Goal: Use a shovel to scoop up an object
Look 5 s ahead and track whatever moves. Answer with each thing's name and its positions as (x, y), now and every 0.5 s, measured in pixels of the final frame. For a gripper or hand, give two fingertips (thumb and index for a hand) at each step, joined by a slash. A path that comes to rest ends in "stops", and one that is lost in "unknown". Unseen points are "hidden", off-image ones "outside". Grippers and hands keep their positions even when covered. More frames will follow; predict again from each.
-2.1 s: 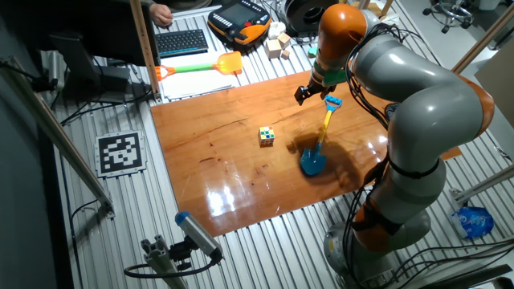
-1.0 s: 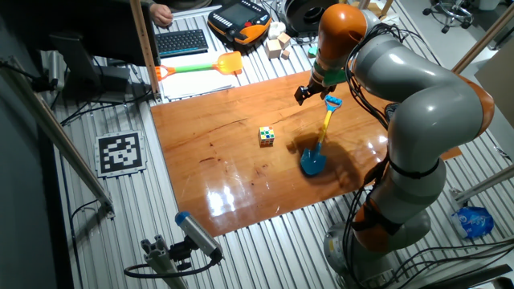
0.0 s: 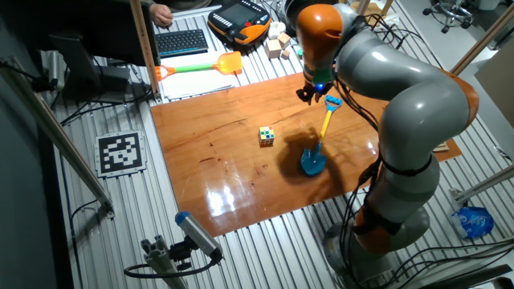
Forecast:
gripper: (309, 105)/(316, 102) (315, 105)/(318, 104) (322, 107)/(324, 107) (326, 110)/(328, 110) (327, 111)/(329, 111) (328, 111)/(330, 110) (328, 111)/(330, 111) (328, 111)/(330, 111) (328, 112)/(330, 112) (328, 115)/(330, 115) (325, 116)/(331, 116)

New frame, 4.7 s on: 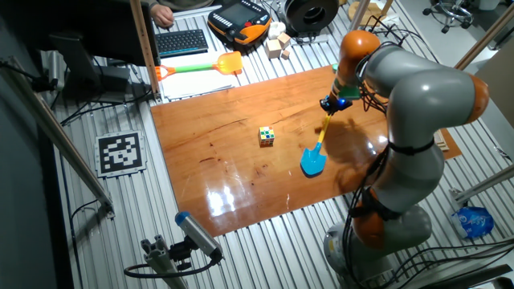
blue toy shovel with yellow shaft: (321, 138) (321, 138) (321, 138) (321, 138) (322, 138) (325, 139) (325, 140) (322, 138) (317, 135) (312, 131) (312, 128)
gripper: (328, 115)/(330, 115) (324, 117)/(331, 117) (323, 122)/(329, 123) (321, 126)/(328, 127) (320, 128)/(327, 128) (320, 128)/(326, 129) (322, 128)/(326, 129) (321, 127)/(325, 127) (315, 124)/(319, 125) (310, 121)/(314, 122) (311, 117)/(315, 118)

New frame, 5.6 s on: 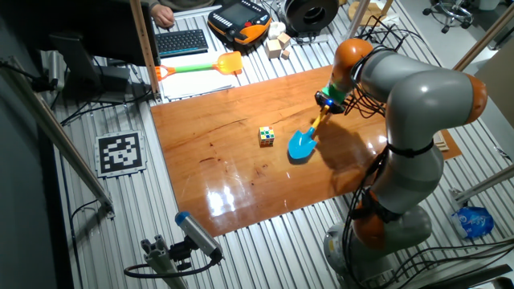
blue toy shovel with yellow shaft: (315, 125) (319, 124) (323, 124) (325, 124) (326, 124) (327, 124) (327, 124) (327, 124) (326, 124) (324, 124) (320, 125)
gripper: (320, 112)/(323, 114) (324, 113)/(328, 116) (332, 115)/(334, 118) (335, 116)/(337, 120) (337, 117)/(339, 121) (338, 118)/(340, 122) (339, 120)/(341, 123) (339, 120)/(340, 123) (339, 120)/(340, 123) (336, 120)/(338, 124) (333, 121)/(334, 125)

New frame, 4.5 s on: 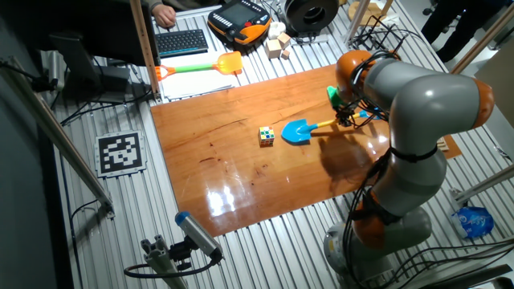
blue toy shovel with yellow shaft: (324, 124) (320, 125) (316, 126) (314, 127) (313, 128) (312, 128) (310, 129) stops
human hand: (175, 17)/(173, 23) (175, 17)/(173, 23) (175, 17)/(173, 23) (175, 16)/(173, 23) (175, 16)/(173, 22) (176, 33)/(174, 42) (175, 65)/(175, 75) (168, 53)/(166, 62) (172, 49)/(171, 60) (179, 47)/(178, 59) (191, 42)/(187, 54)
gripper: (336, 120)/(338, 124) (333, 121)/(334, 125) (329, 122)/(330, 126) (326, 124)/(327, 128) (325, 125)/(326, 129) stops

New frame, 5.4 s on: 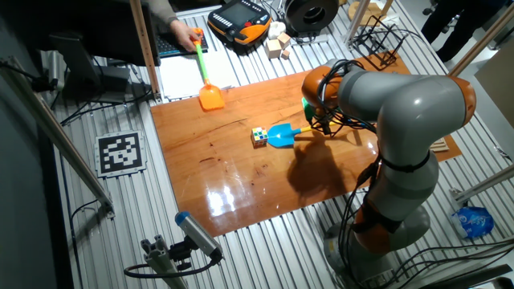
Rubik's cube: (259, 136) (258, 136) (257, 136) (258, 135) (264, 134) (270, 134) (270, 134) (269, 137) (267, 143) (268, 147) (272, 152)
orange toy shovel with green shaft: (205, 73) (220, 97) (229, 107) (234, 109) (238, 108) (240, 105) (230, 96) (222, 84) (218, 81) stops
human hand: (200, 39)/(194, 50) (213, 65)/(208, 75) (221, 75)/(217, 83) (226, 76)/(222, 86) (230, 75)/(226, 84) (232, 73)/(228, 82) (222, 65)/(217, 74) (208, 55)/(204, 65) (196, 62)/(194, 71) (192, 64)/(191, 71) (190, 29)/(187, 36)
gripper: (321, 125)/(322, 129) (320, 125)/(321, 129) (319, 125)/(320, 129) (317, 127)/(318, 131) (316, 127)/(317, 131) (316, 127)/(317, 131) (316, 128)/(317, 131) (315, 128)/(316, 132) (312, 128)/(314, 131) stops

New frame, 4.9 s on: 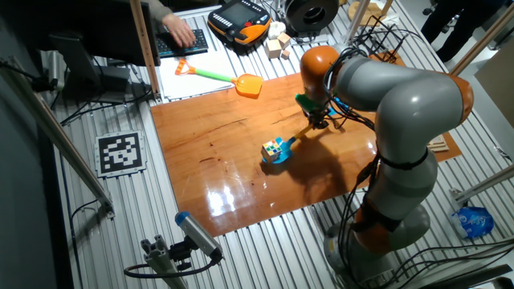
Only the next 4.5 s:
blue toy shovel with yellow shaft: (302, 132) (305, 129) (308, 125) (311, 125) (312, 125) (311, 127) (308, 131) (307, 133) (305, 135) (304, 137)
Rubik's cube: (271, 151) (277, 150) (287, 150) (296, 151) (300, 153) (299, 156) (295, 159) (293, 161) (291, 163) (289, 164)
human hand: (194, 39)/(190, 46) (180, 17)/(177, 24) (174, 15)/(172, 21) stops
gripper: (309, 126)/(312, 129) (310, 121)/(313, 124) (312, 116)/(315, 119) (314, 111)/(318, 113) (314, 109)/(318, 111) (313, 110)/(317, 111) (311, 113)/(315, 115) (309, 116)/(313, 117) stops

